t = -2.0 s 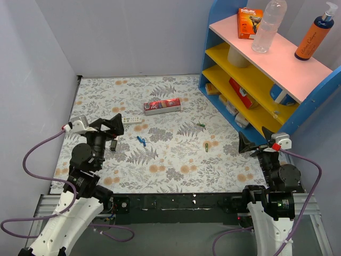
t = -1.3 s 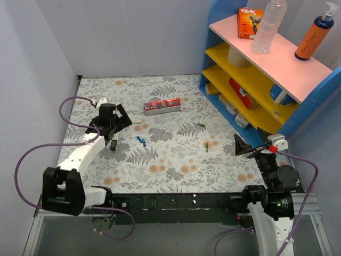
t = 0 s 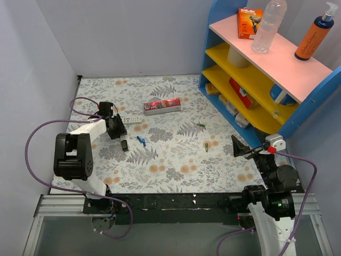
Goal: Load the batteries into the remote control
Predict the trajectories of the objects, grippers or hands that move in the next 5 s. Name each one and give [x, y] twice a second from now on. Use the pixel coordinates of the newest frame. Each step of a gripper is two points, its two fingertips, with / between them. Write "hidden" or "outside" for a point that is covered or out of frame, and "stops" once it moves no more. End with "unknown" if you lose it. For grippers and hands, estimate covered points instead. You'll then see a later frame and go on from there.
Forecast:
slim white remote control: [122, 136] [133, 131] [152, 133] [164, 140] [169, 140] [170, 141] [170, 141] [174, 139] [181, 149] [180, 151] [177, 152]
white battery cover: hidden hidden hidden [170, 142] [172, 141] [173, 141] [173, 141] [176, 139] [182, 149] [181, 151] [178, 152]
robot's left gripper: [121, 136]/[126, 134] [130, 130]/[135, 128] [153, 129]/[157, 128] [167, 137]/[168, 136] [170, 136]/[170, 136] [172, 136]/[172, 136] [172, 136]/[172, 137] [164, 132]/[171, 133] [159, 135]/[169, 135] [162, 142]/[171, 139] [164, 145]/[173, 143]
robot's right gripper: [233, 134]/[253, 127] [214, 143]/[227, 131] [202, 147]/[209, 137] [183, 148]/[188, 140] [171, 151]/[174, 142] [167, 150]/[168, 142] [167, 147]/[168, 145] [172, 145]/[174, 143] [182, 154]/[185, 152] [181, 157]/[184, 153] [178, 158]/[181, 154]

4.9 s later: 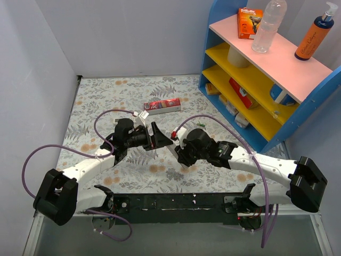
slim white remote control: [177, 153] [176, 143] [182, 140] [184, 138] [188, 133] [189, 132] [184, 133] [182, 134] [179, 134] [179, 137] [178, 140]
white battery cover: [178, 153] [177, 144] [183, 141] [186, 139] [189, 134] [190, 133] [186, 134] [183, 134] [180, 135] [180, 137] [179, 140]
robot's left gripper: [164, 146]/[173, 142] [164, 143]/[170, 146] [166, 146]/[169, 149] [167, 143]/[172, 148] [159, 128]/[171, 140] [162, 134]/[174, 149] [168, 138]/[179, 149] [174, 141]/[178, 144] [171, 141]/[175, 143] [166, 138]/[170, 139] [167, 142]/[170, 144]
robot's right gripper: [179, 159]/[181, 155] [175, 150]/[179, 147] [177, 146]/[181, 145] [179, 142]/[182, 143] [183, 136]/[185, 139] [183, 134]/[186, 137] [179, 136]/[181, 139] [177, 136]/[179, 140] [180, 134]/[186, 136] [182, 145]/[187, 133] [177, 145]/[179, 133]

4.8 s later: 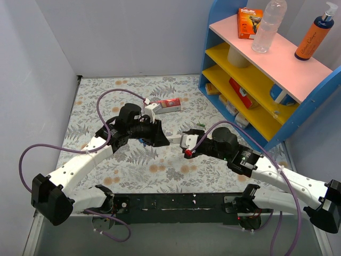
slim white remote control: [178, 139] [177, 141] [176, 143] [175, 146] [172, 150] [170, 151] stops
white battery cover: [179, 139] [178, 141] [177, 143] [176, 146] [173, 150] [172, 151] stops
robot's left gripper: [166, 142]/[169, 143] [167, 142]/[170, 144] [162, 138]/[172, 146] [159, 136]/[166, 153] [166, 142]/[168, 157] [167, 146]/[168, 154] stops
robot's right gripper: [180, 145]/[182, 133] [174, 147]/[175, 137] [174, 144]/[175, 140] [173, 147]/[175, 142] [170, 154]/[170, 149] [168, 154]/[169, 149] [168, 154]/[168, 148] [167, 154]/[168, 143] stops

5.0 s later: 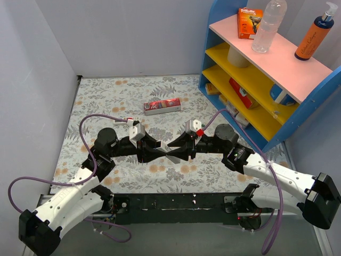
slim white remote control: [168, 151] [168, 150] [168, 151] [168, 152] [166, 150] [161, 144] [158, 141] [161, 144] [163, 147] [165, 149] [166, 141]
white battery cover: [170, 152] [169, 151] [169, 151] [169, 153] [172, 157] [179, 152] [185, 148] [187, 148] stops
robot's left gripper: [165, 147]/[166, 153] [165, 145]/[166, 152] [165, 146]/[166, 152] [164, 146]/[165, 152] [160, 140]/[162, 146] [158, 136]/[162, 140] [154, 135]/[158, 140] [158, 138]/[161, 143] [161, 142]/[163, 148] [162, 144]/[164, 150] [158, 135]/[165, 150]
robot's right gripper: [166, 152]/[167, 145] [169, 151]/[169, 145] [169, 152]/[169, 146] [169, 153]/[169, 148] [173, 161]/[173, 156] [177, 152]/[178, 148] [183, 148]/[186, 145] [180, 148]/[187, 140] [174, 156]/[175, 141] [168, 161]/[166, 149] [168, 151]/[168, 147]

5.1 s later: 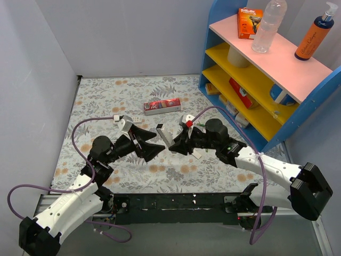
slim white remote control: [166, 138] [163, 133] [159, 135] [158, 134] [158, 140] [160, 147] [162, 154] [163, 155] [163, 155] [165, 155] [166, 153]
robot's left gripper: [156, 134]/[165, 146] [154, 131]/[164, 133] [155, 128]/[162, 128] [156, 130]/[158, 130] [153, 139]/[156, 139] [157, 149]/[159, 149] [160, 150]/[162, 150] [160, 150]/[162, 150] [160, 150]/[162, 150] [162, 150]/[164, 151] [165, 148]/[166, 149]
robot's right gripper: [169, 147]/[170, 143] [166, 142]/[169, 138] [163, 144]/[166, 140] [161, 145]/[166, 139] [177, 143]/[191, 134] [206, 143]/[217, 142] [205, 141]/[210, 141] [205, 144]/[207, 144] [205, 143]/[205, 143] [188, 132]/[188, 132] [173, 147]/[173, 147]

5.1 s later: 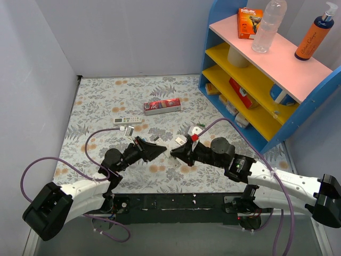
robot's right gripper: [171, 151]/[171, 151] [170, 152]/[170, 152] [170, 153]/[170, 153] [170, 153]/[170, 153] [169, 153]/[170, 152] [169, 154]/[170, 151] [168, 157]/[172, 149] [172, 152]/[177, 138] [173, 158]/[172, 150] [171, 160]/[170, 156] [171, 161]/[170, 158]

